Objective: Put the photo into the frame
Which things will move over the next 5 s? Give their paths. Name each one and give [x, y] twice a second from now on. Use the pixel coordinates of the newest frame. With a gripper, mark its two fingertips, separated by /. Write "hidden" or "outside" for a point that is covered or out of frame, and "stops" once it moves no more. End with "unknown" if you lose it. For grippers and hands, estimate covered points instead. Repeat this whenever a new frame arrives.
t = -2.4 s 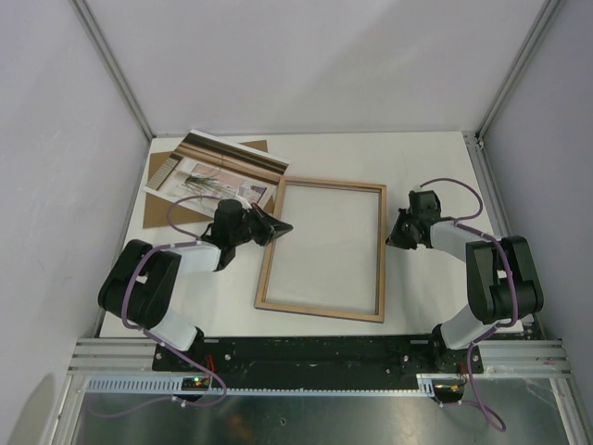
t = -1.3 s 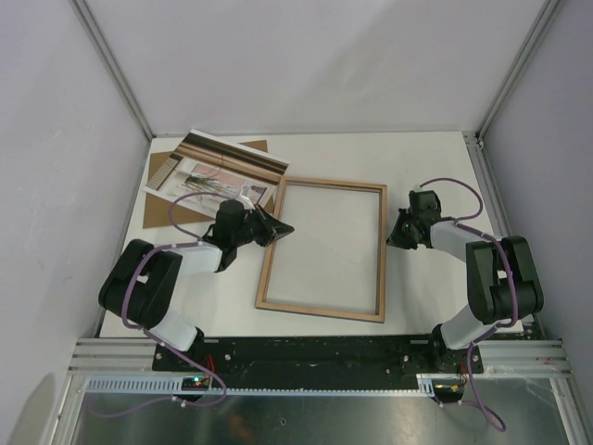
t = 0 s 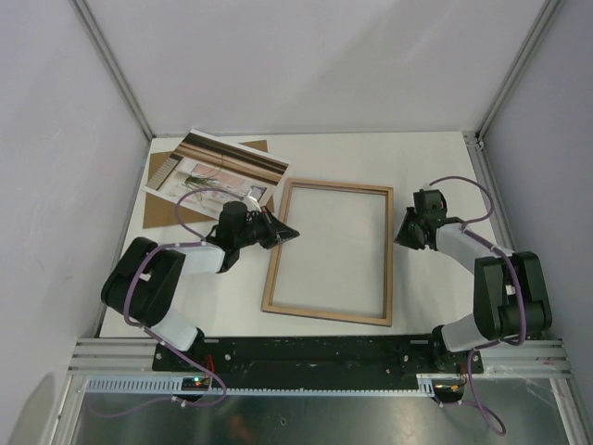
robot's right gripper: [396, 240]/[400, 242] [395, 233]/[404, 238] [392, 234]/[397, 237] [392, 234]/[395, 235] stops

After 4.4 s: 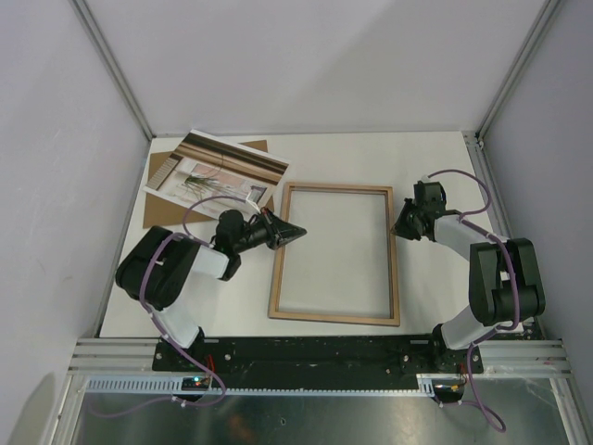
robot's left gripper: [306, 231]/[306, 231] [306, 234]/[306, 234] [306, 236]/[306, 236] [306, 237]/[306, 237] [306, 237]/[306, 237] [306, 236]/[306, 236] [306, 237]/[306, 237] [306, 238]/[306, 238] [305, 239]/[306, 237] [298, 238]/[302, 232] [289, 239]/[298, 229]
robot's right gripper: [392, 231]/[394, 231] [391, 231]/[393, 232] [369, 226]/[376, 228] [306, 239]/[330, 236] [289, 253]/[316, 246] [284, 259]/[311, 248] [285, 260]/[312, 249] stops

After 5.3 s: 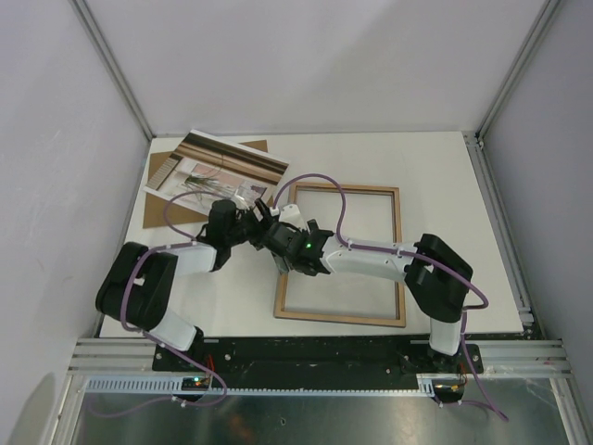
wooden picture frame: [343, 252] [343, 252] [343, 252] [343, 252] [350, 251] [366, 250] [392, 250] [409, 249] stops
robot's left gripper: [281, 235]/[292, 224] [263, 235]/[276, 221] [264, 244]/[271, 239] [269, 257]/[269, 257] [282, 249]/[282, 249] [306, 242]/[306, 242] [332, 246]/[332, 246] [349, 246]/[349, 246] [337, 240]/[338, 240] [253, 226]/[272, 220] [242, 245]/[255, 231]
robot's right gripper: [289, 260]/[315, 249] [286, 259]/[312, 249] [311, 230]/[338, 226] [388, 239]/[399, 243] [409, 245]/[413, 248] [407, 242]/[411, 244] [406, 241]/[410, 244] [406, 241]/[409, 243] [401, 238]/[407, 242] [370, 234]/[382, 239] [355, 238]/[368, 242]

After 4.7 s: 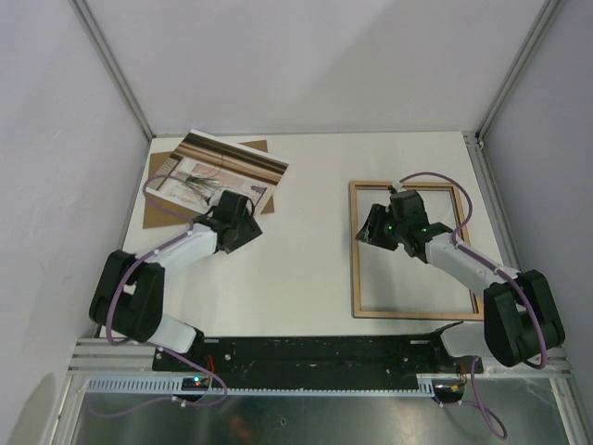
printed photo with white back: [220, 175] [220, 175] [220, 175] [220, 175] [220, 175] [220, 175] [221, 179] [228, 191] [233, 195] [235, 198] [237, 199]
robot's left gripper: [240, 244]/[257, 233] [246, 244]/[257, 228] [251, 235]/[257, 220] [251, 232]/[256, 219] [250, 232]/[253, 225] [250, 231]/[250, 230] [250, 230]/[250, 230] [261, 236]/[261, 236] [270, 247]/[270, 247] [271, 248]/[271, 248] [261, 259]/[269, 245]
robot's right gripper: [357, 237]/[370, 241] [355, 239]/[367, 243] [354, 241]/[367, 244] [354, 242]/[367, 245] [354, 243]/[367, 246] [353, 244]/[366, 247] [345, 243]/[359, 246] [313, 228]/[332, 234] [288, 229]/[304, 239] [276, 222]/[287, 232] [282, 227]/[282, 227]

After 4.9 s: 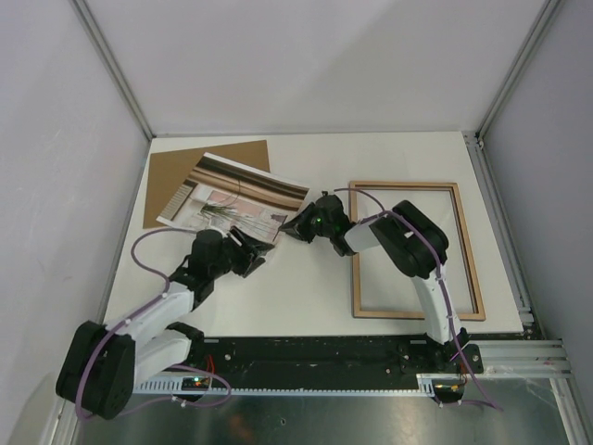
printed photo with white back: [236, 199] [239, 197] [243, 194] [245, 196] [247, 201] [254, 206] [259, 210] [250, 202] [252, 195] [262, 199] [266, 200]
robot's left gripper: [263, 258]/[271, 246] [235, 269]/[242, 246] [230, 255]/[234, 233] [232, 252]/[235, 233] [233, 259]/[236, 238] [235, 245]/[235, 228] [235, 233]/[235, 233] [228, 206]/[228, 206] [256, 199]/[256, 199] [261, 198]/[261, 198] [265, 194]/[265, 194]
robot's right gripper: [282, 228]/[282, 228] [285, 210]/[285, 210] [286, 208]/[286, 208] [288, 213]/[288, 213] [289, 215]/[289, 215] [297, 223]/[297, 223] [304, 231]/[304, 232] [321, 234]/[337, 240] [272, 231]/[300, 213] [275, 239]/[295, 214] [275, 236]/[285, 221]

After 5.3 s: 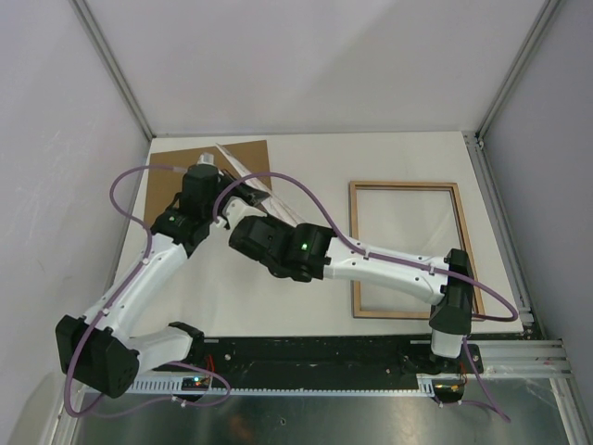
wooden picture frame: [411, 249] [411, 249] [411, 249] [411, 249] [411, 249] [411, 249] [410, 249] [410, 248] [381, 242] [356, 237] [351, 237]
printed photo with white back: [269, 200] [287, 198] [332, 191] [382, 189] [399, 208] [408, 218] [411, 224] [414, 231] [382, 232] [354, 233] [348, 235]
robot's left gripper: [268, 195]/[268, 195] [265, 190]/[275, 178] [266, 155]/[285, 140] [284, 191]/[303, 181] [323, 237]/[342, 234] [333, 240]/[351, 237] [340, 241]/[356, 239] [348, 241]/[358, 242] [334, 234]/[334, 234] [298, 233]/[298, 233] [296, 233]/[296, 233]
robot's right gripper: [282, 227]/[283, 226] [287, 215]/[287, 215] [342, 153]/[342, 153] [428, 176]/[428, 176] [443, 208]/[443, 208] [457, 217]/[457, 217] [455, 218]/[455, 218] [452, 218]/[452, 218] [431, 221]/[431, 221] [389, 219]/[389, 219] [390, 232]/[390, 232]

